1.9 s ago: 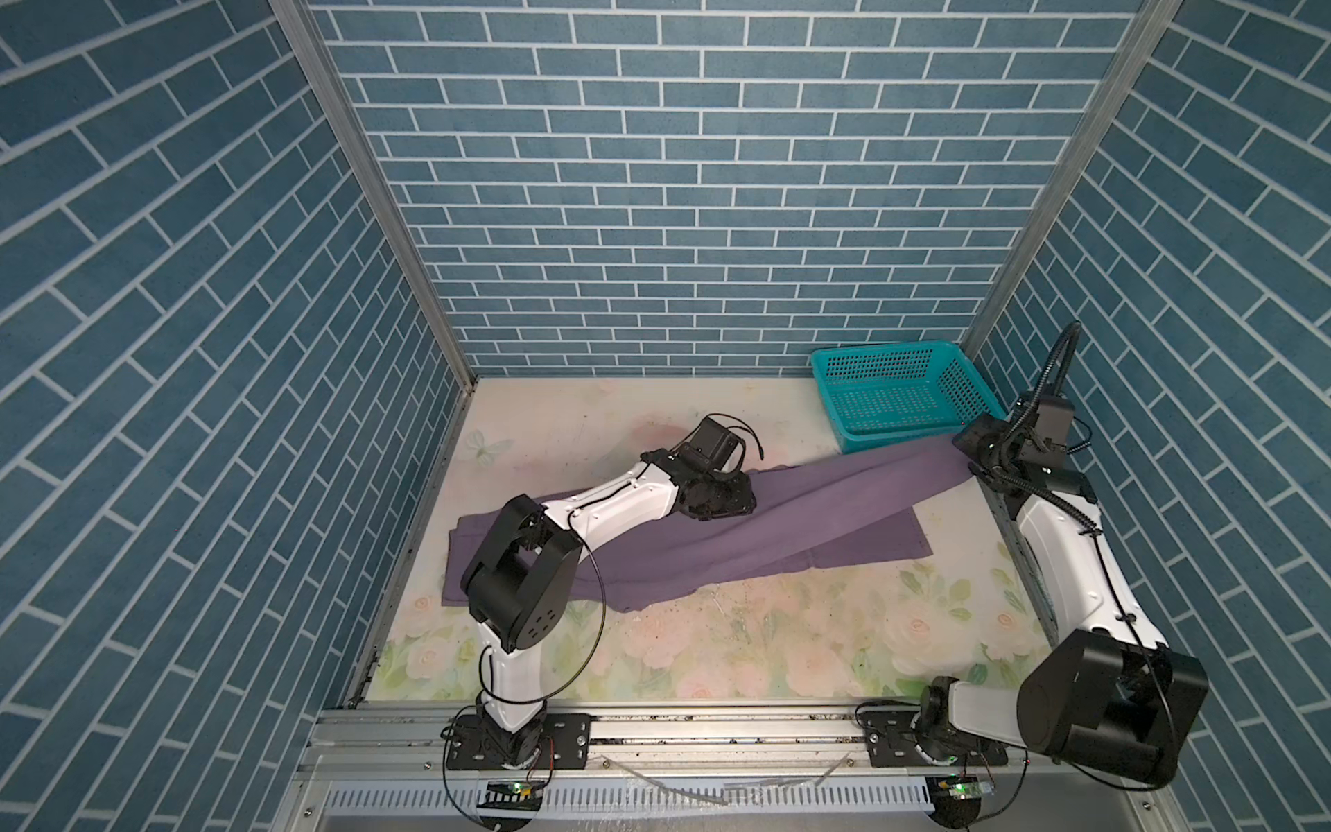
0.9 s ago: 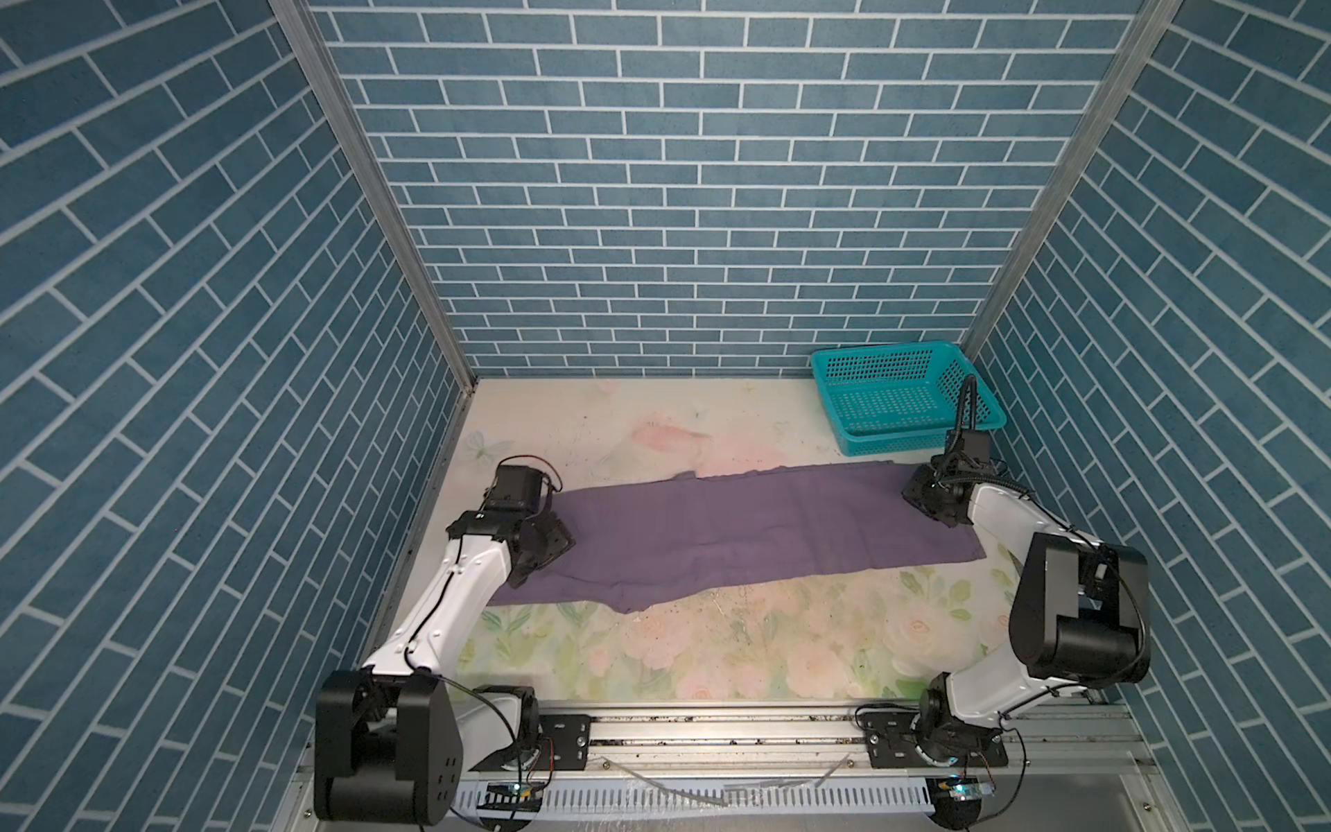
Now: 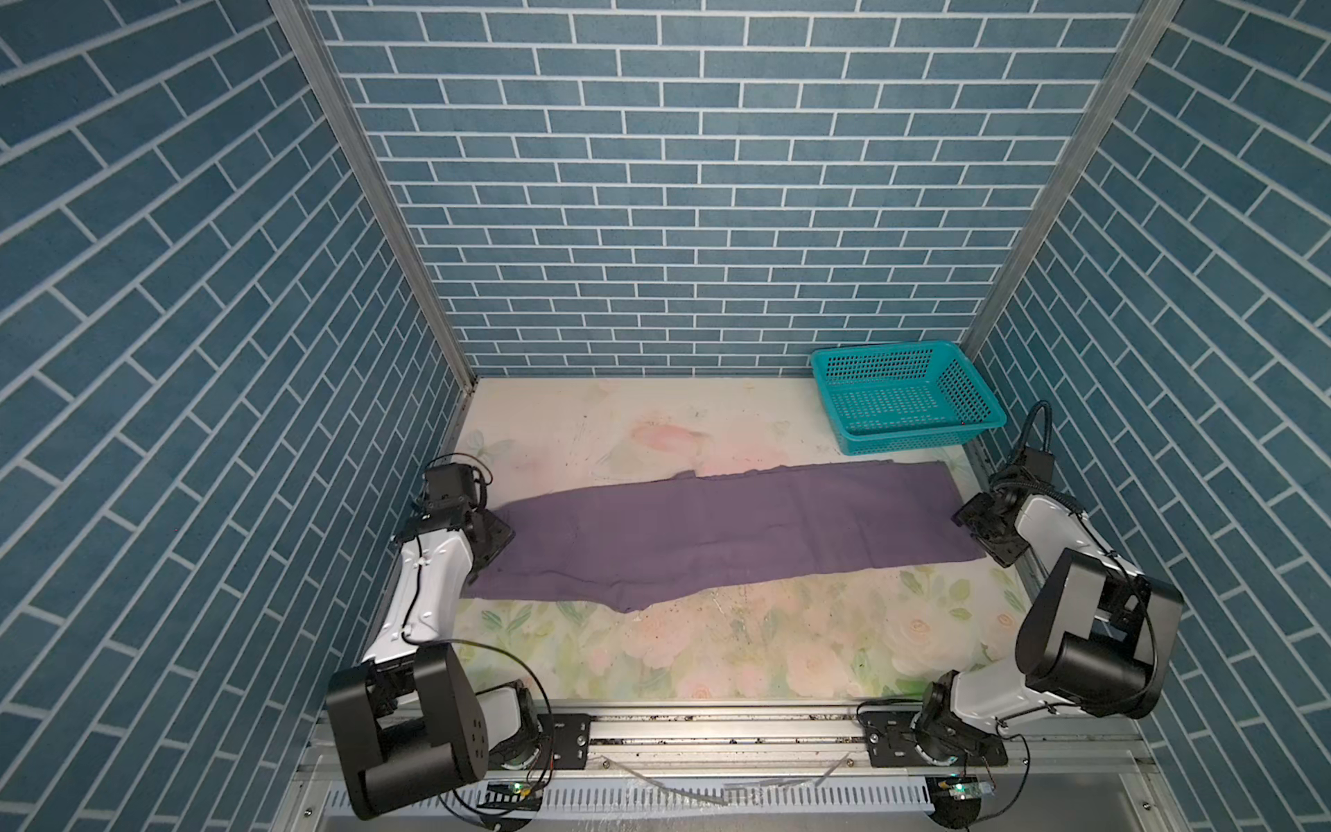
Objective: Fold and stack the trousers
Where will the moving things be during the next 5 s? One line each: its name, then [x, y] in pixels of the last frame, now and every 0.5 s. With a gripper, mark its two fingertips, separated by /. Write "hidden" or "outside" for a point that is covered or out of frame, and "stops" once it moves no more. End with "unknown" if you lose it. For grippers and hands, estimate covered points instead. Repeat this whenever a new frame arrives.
left gripper: [507, 530]/[503, 543] [601, 476]/[601, 491] [653, 476]/[649, 491] [668, 485]/[659, 497] [651, 505]/[643, 518] [608, 522]/[602, 533] [565, 538]/[562, 548] [536, 549]/[534, 557] stops
right gripper: [957, 516]/[979, 545] [946, 526]/[971, 553] [952, 520]/[959, 528] [853, 472]/[859, 478] [844, 495]/[863, 507] [869, 497]/[883, 508] [894, 498]/[904, 508] [924, 501]/[931, 510] [930, 496]/[944, 512] [844, 475]/[866, 489] [806, 483]/[826, 494]

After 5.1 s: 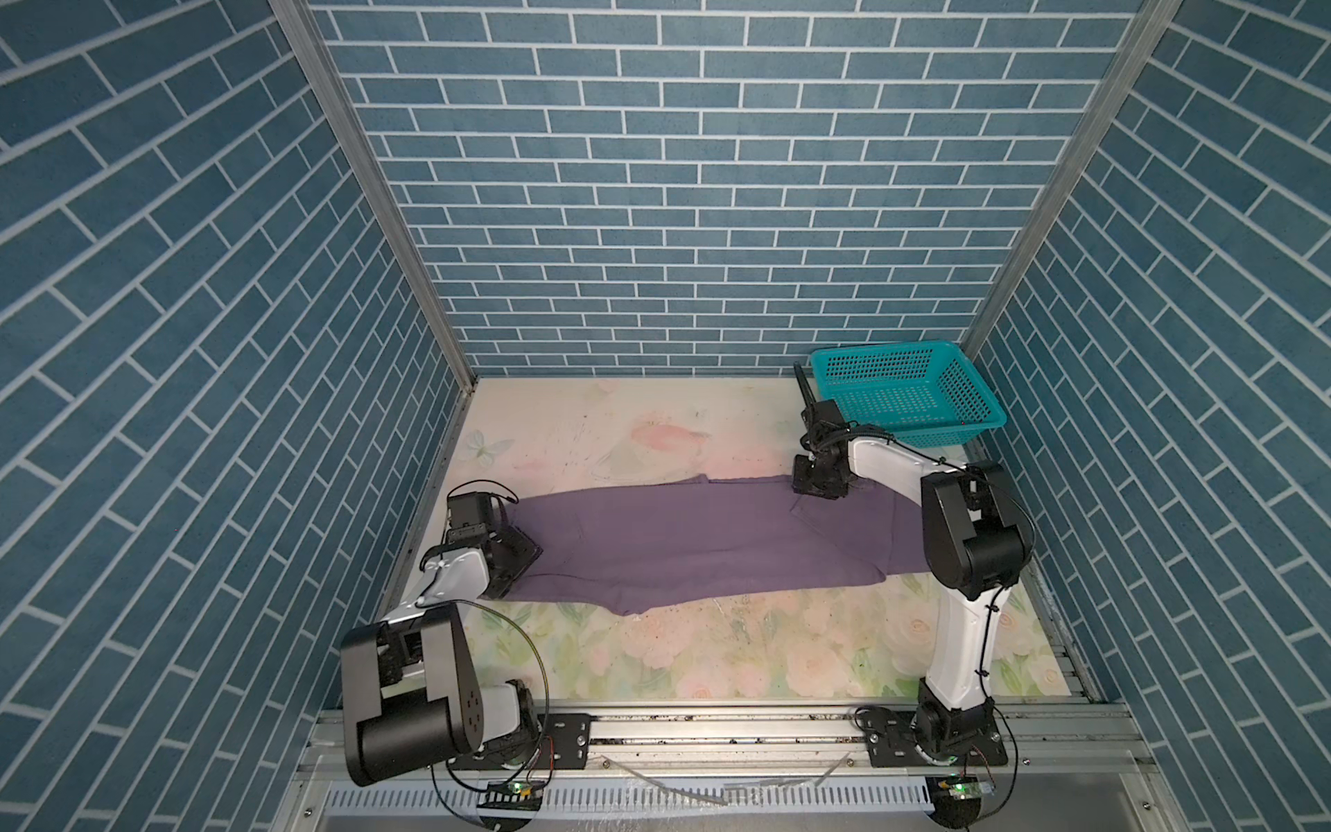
right gripper: [796, 485]/[815, 495] [865, 480]/[878, 489] [932, 478]/[939, 486] [957, 509]/[978, 534] [928, 524]/[956, 556] [934, 518]/[940, 526] [948, 507]/[966, 532] [953, 511]/[968, 532] [959, 512]/[965, 522] [928, 485]/[934, 493] [843, 474]/[851, 482]

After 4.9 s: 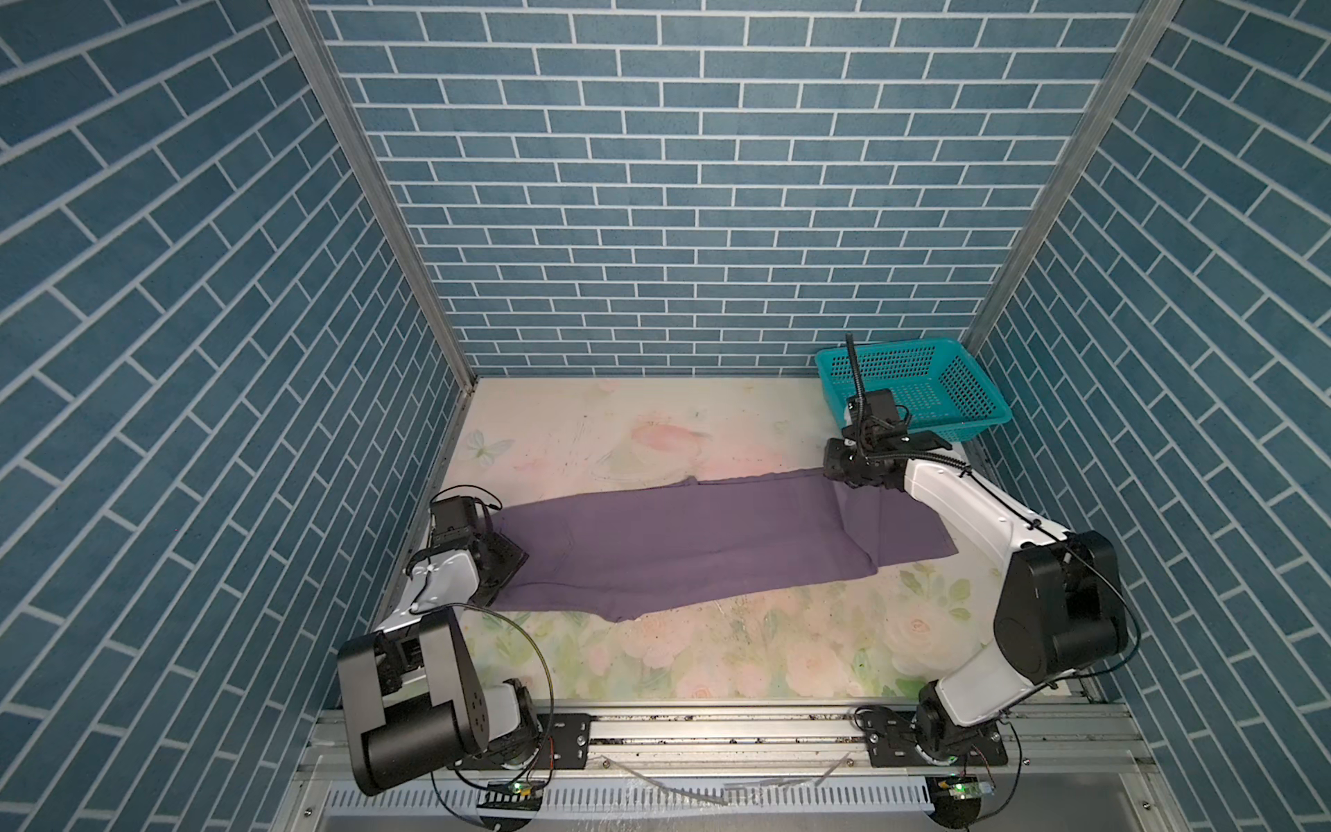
right gripper: [830, 470]/[836, 476] [894, 489]/[912, 506] [909, 497]/[923, 510] [932, 500]/[938, 509] [944, 503]/[956, 516] [874, 480]/[899, 495] [794, 495]/[816, 505] [794, 498]/[809, 504] [807, 495]/[814, 500] [868, 479]/[875, 485] [951, 518]/[960, 530]

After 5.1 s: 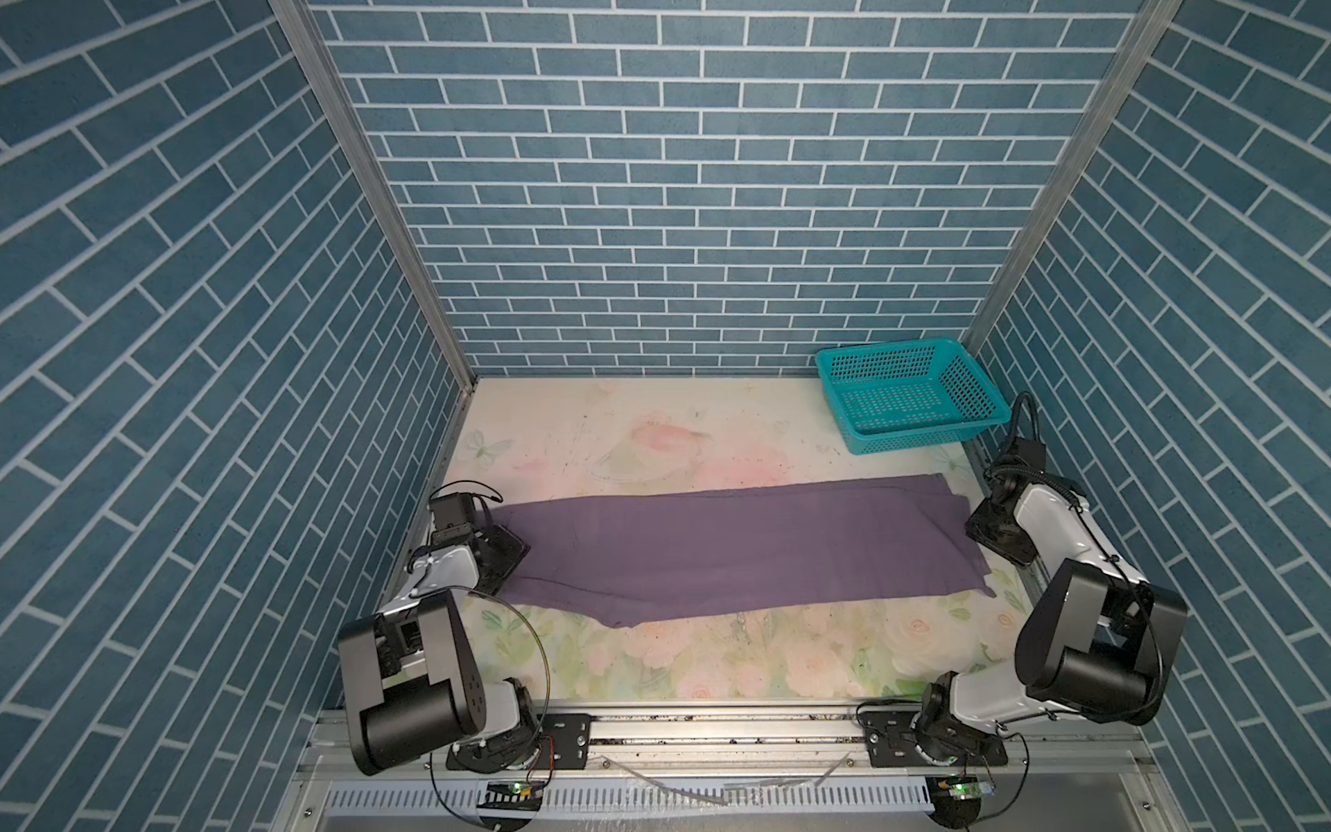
right gripper: [967, 526]/[977, 539] [960, 505]/[971, 521] [952, 485]/[965, 503] [955, 479]/[968, 498] [957, 474]/[971, 493] [946, 487]/[959, 501] [963, 449]/[969, 458] [960, 470]/[974, 487] [961, 482]/[975, 500] [965, 487]/[974, 500] [968, 492]/[973, 501]

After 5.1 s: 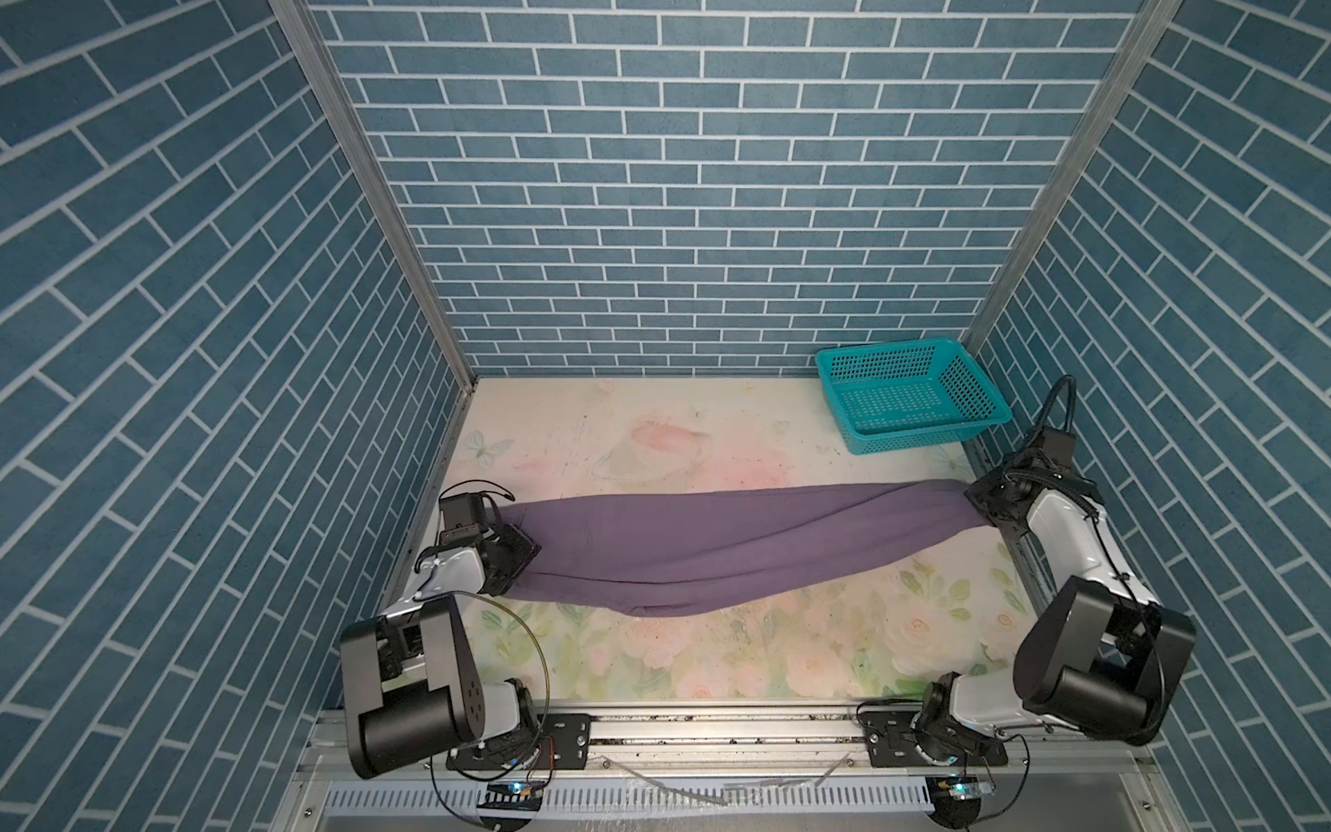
purple trousers: [713, 545] [700, 545] [687, 545] [681, 547] [676, 550] stops
left gripper: [532, 549]/[530, 557] [537, 546]/[535, 556] [542, 543]/[540, 554] [578, 521]/[572, 537] [622, 511]/[616, 528] [667, 505]/[661, 523] [712, 502]/[706, 519] [726, 501]/[720, 512] [721, 502]/[717, 511] [710, 500]/[706, 513] [723, 532]/[718, 551]
right gripper: [969, 493]/[973, 501] [884, 491]/[888, 499] [799, 489]/[803, 497] [812, 494]/[816, 502] [819, 504]/[824, 518] [819, 516]/[825, 537] [833, 552]/[839, 569] [848, 572]/[852, 581] [859, 576]/[865, 587] [861, 560]/[870, 579] [866, 546]/[875, 569]

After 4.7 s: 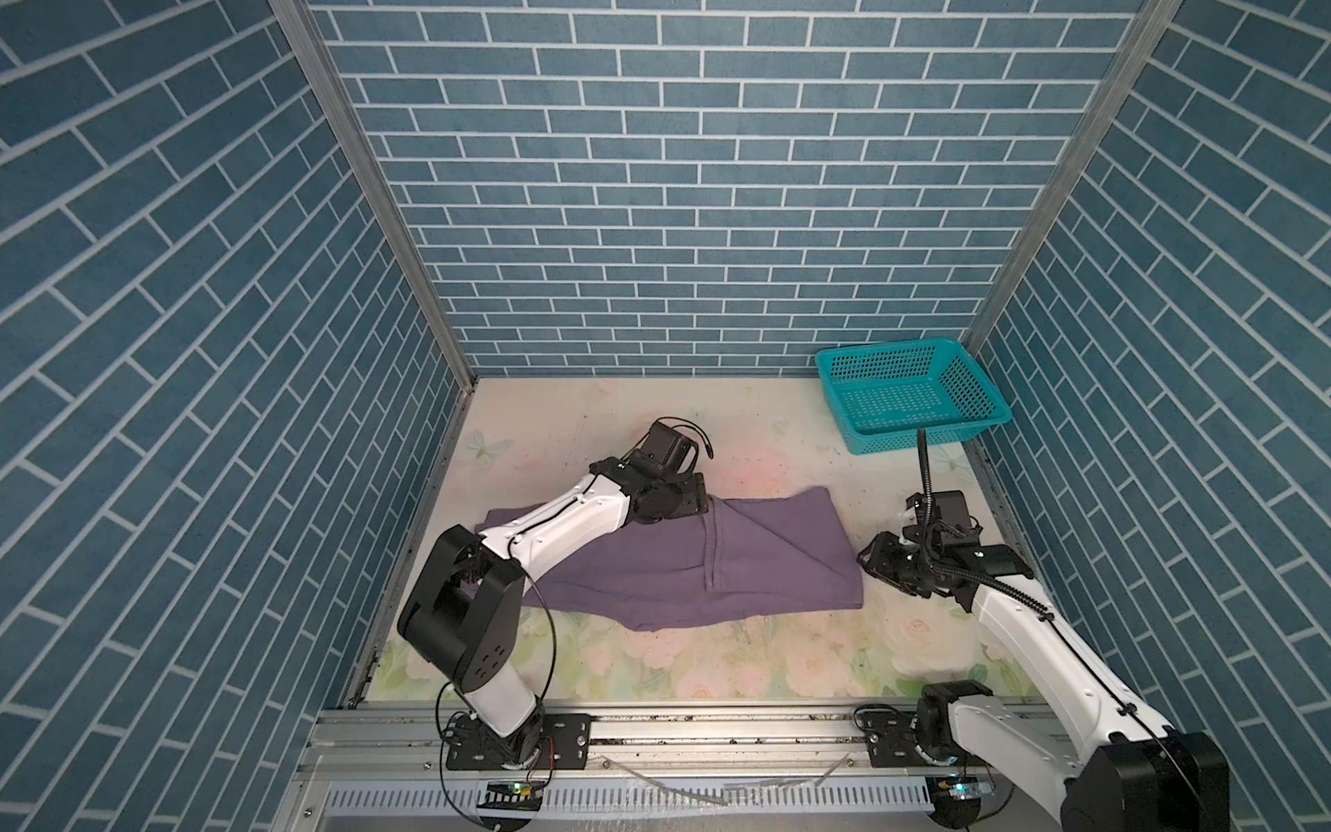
purple trousers: [672, 560] [672, 560] [672, 560] [672, 560] [672, 560] [672, 560] [672, 560] [670, 560] [684, 561] [712, 557] [748, 551]
left gripper: [705, 499]/[701, 514] [734, 553]/[730, 576] [722, 566]/[718, 574] [704, 585]/[700, 593] [717, 549]/[703, 567] [717, 531]/[695, 545] [710, 527]/[701, 533] [707, 501]/[700, 514] [667, 498]/[659, 517] [636, 510]/[628, 530] [619, 527]/[611, 548]
right gripper: [861, 553]/[871, 576] [869, 541]/[878, 564] [873, 539]/[882, 562] [868, 539]/[876, 562] [854, 542]/[863, 565] [844, 545]/[852, 566] [841, 547]/[849, 566] [837, 545]/[842, 556] [854, 546]/[858, 555] [853, 529]/[858, 537] [837, 499]/[841, 507]

